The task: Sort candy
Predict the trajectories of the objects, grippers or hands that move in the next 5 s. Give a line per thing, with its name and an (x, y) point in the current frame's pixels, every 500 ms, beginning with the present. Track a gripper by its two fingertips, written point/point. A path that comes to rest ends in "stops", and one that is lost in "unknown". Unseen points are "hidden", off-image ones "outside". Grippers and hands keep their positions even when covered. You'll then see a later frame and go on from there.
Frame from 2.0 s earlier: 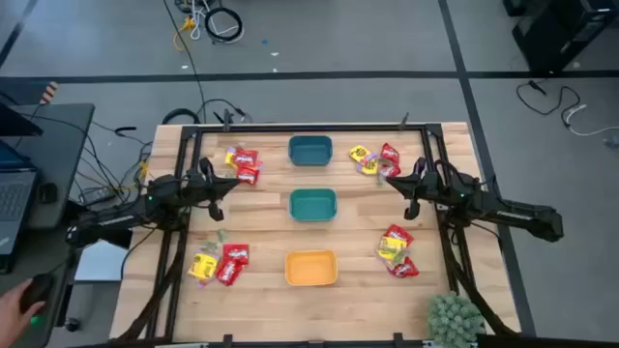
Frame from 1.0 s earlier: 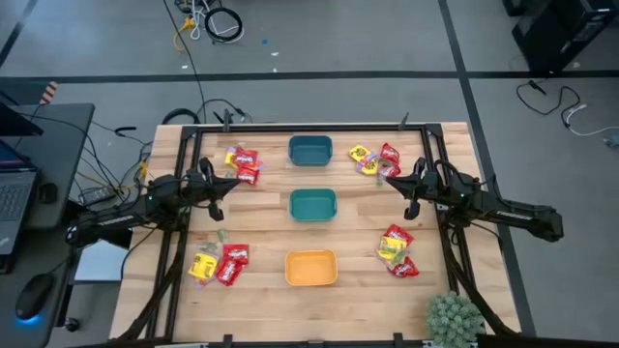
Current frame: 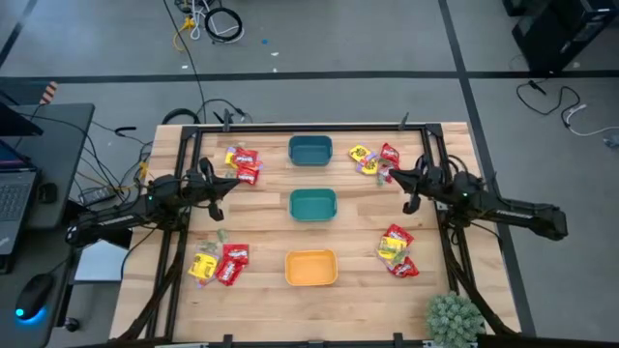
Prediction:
green candy in clear wrapper: (381, 179) (381, 179) hidden hidden hidden hidden hidden hidden (316, 151) stops
robot's right gripper: (388, 171)/(388, 171) (380, 172)/(382, 170) (379, 162)/(386, 158) (373, 177)/(381, 172) (378, 183)/(385, 179) (372, 182)/(372, 182) (327, 161)/(327, 160) (318, 153)/(319, 151) (336, 159)/(339, 150) (380, 165)/(386, 158) (388, 168)/(395, 162)

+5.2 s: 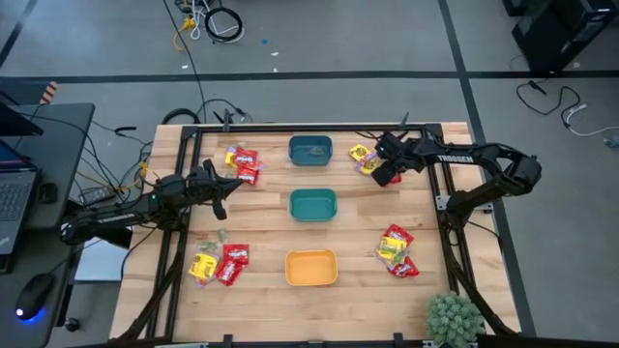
green candy in clear wrapper: hidden hidden hidden (340, 158) (319, 154) stops
robot's right gripper: (386, 169)/(393, 164) (389, 168)/(389, 168) (376, 168)/(376, 168) (333, 156)/(333, 156) (319, 152)/(319, 151) (347, 154)/(350, 146) (357, 159)/(362, 152) (359, 159)/(363, 154) (360, 159)/(360, 159) (356, 163)/(356, 161) (358, 169)/(362, 161)

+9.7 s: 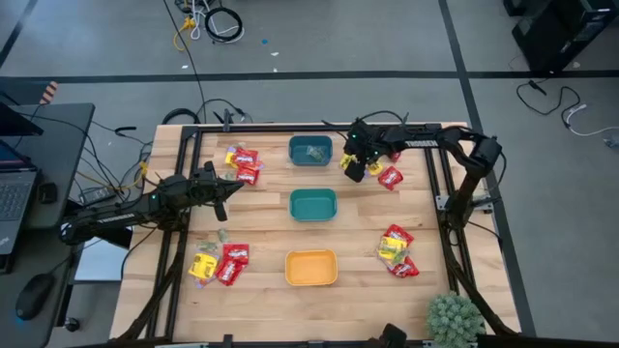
yellow candy packet: (352, 164) (351, 170) (337, 206) (310, 261) (310, 266) stops
yellow candy packet: (372, 168) (372, 168) hidden (372, 168) (372, 168) (372, 168) hidden hidden (372, 168) hidden (328, 229)
robot's right gripper: (350, 170)/(357, 159) (352, 166)/(353, 165) (340, 212)/(340, 211) (315, 264)/(315, 262) (314, 271)/(316, 267) (322, 258)/(325, 246) (355, 192)/(356, 189) (368, 175)/(376, 167) (368, 176)/(375, 169) (348, 196)/(349, 194) (324, 244)/(324, 243)

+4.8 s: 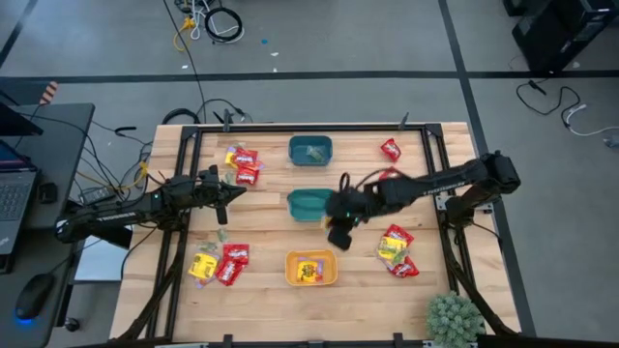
yellow candy packet: (332, 221) (322, 240) (313, 259) (309, 267) stops
red Skittles packet: (391, 150) (391, 150) (391, 150) (391, 150) (391, 150) (391, 150) (391, 150) (381, 155) (358, 169) (334, 182) (319, 192)
robot's right gripper: (330, 226)/(330, 225) (317, 257)/(317, 256) (314, 271)/(317, 261) (310, 265)/(311, 264) (307, 269)/(307, 268) (336, 205)/(339, 198) (368, 156)/(376, 149) (377, 151)/(386, 144) (380, 148)/(381, 148) (350, 162)/(350, 162) (309, 196)/(309, 196)

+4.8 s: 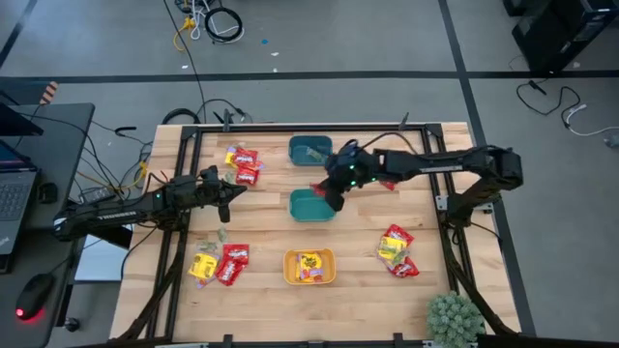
red Skittles packet: (320, 190) (317, 195) (315, 200) (313, 204) (313, 204) (313, 204) (313, 204) (313, 204) hidden hidden hidden
red Skittles packet: (391, 178) (391, 178) (391, 178) (391, 178) (391, 178) (391, 178) hidden (319, 200) hidden hidden hidden
robot's right gripper: (318, 188)/(318, 188) (304, 204)/(304, 204) (309, 198)/(312, 194) (328, 192)/(332, 182) (374, 185)/(377, 181) (379, 185)/(383, 178) (370, 181)/(370, 181) (329, 190)/(329, 190) (316, 201)/(316, 201) (317, 207)/(317, 200) (321, 198)/(322, 192)

